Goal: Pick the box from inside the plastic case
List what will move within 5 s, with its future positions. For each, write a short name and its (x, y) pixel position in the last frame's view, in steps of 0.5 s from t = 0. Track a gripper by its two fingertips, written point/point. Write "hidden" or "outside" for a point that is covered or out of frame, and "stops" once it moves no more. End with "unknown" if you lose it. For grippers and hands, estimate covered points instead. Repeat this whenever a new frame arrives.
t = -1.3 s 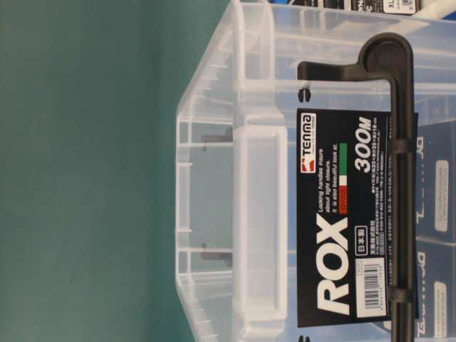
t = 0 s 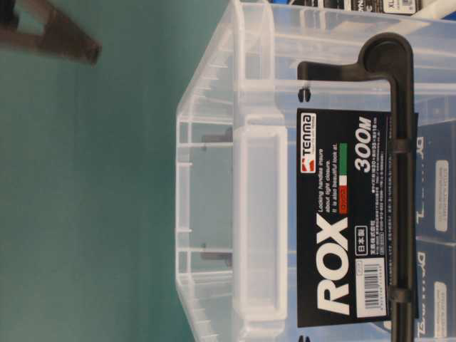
small black box with white label: hidden hidden hidden hidden hidden hidden hidden hidden hidden (175, 192) (40, 114)
black robot gripper: (98, 55)/(95, 51) (159, 146)/(156, 144) (236, 175)/(227, 174) (309, 177)/(288, 177) (360, 183)/(324, 184) (389, 197)/(342, 196) (397, 198)/(352, 197) (398, 197)/(360, 197) (361, 200)/(333, 199) (172, 202)/(161, 200) (24, 146)/(18, 153)

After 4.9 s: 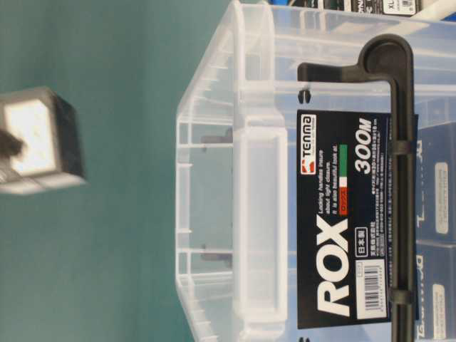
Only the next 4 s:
small black box with white label: (36, 141) (61, 1) hidden (386, 2) (386, 2) hidden hidden hidden hidden
black robot gripper: (24, 146)/(18, 153) outside outside outside outside outside (196, 16)/(192, 0) outside outside

